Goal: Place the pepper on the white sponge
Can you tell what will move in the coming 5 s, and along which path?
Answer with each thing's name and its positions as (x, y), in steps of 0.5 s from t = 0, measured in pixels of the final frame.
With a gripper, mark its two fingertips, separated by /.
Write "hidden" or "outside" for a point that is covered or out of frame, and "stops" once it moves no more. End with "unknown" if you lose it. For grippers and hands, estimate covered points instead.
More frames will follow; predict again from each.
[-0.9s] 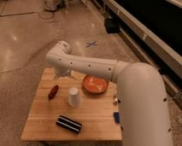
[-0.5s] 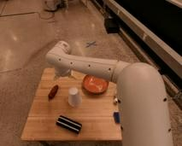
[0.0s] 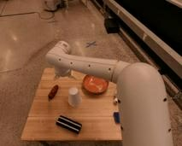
dark red pepper: (53, 92) (53, 92) (53, 92) (53, 92) (53, 92) (53, 92) (53, 92) (53, 92) (52, 91) (49, 86) (52, 76)
robot's right gripper: (73, 79)/(54, 81) (73, 79)/(54, 81) (73, 80)/(54, 81) (71, 82)/(51, 84) (67, 84)/(48, 86) (64, 88)/(47, 90) (62, 91)/(45, 93) (58, 93)/(47, 94) (52, 92)/(50, 92) (48, 87)/(46, 88) (47, 78)/(46, 78)

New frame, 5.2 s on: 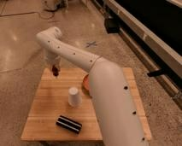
dark red pepper: (55, 70) (77, 67) (96, 70) (102, 71) (109, 74) (120, 85) (127, 99) (128, 110) (127, 114) (125, 114) (123, 113)
robot's right gripper: (54, 71)/(53, 71) (76, 68)/(75, 68) (94, 71)/(93, 71) (104, 73)/(102, 73) (104, 74)/(103, 74) (120, 85)/(118, 85) (124, 97)/(122, 97) (126, 109)/(124, 108) (123, 113)/(121, 113) (129, 115)/(116, 111) (132, 115)/(112, 109)

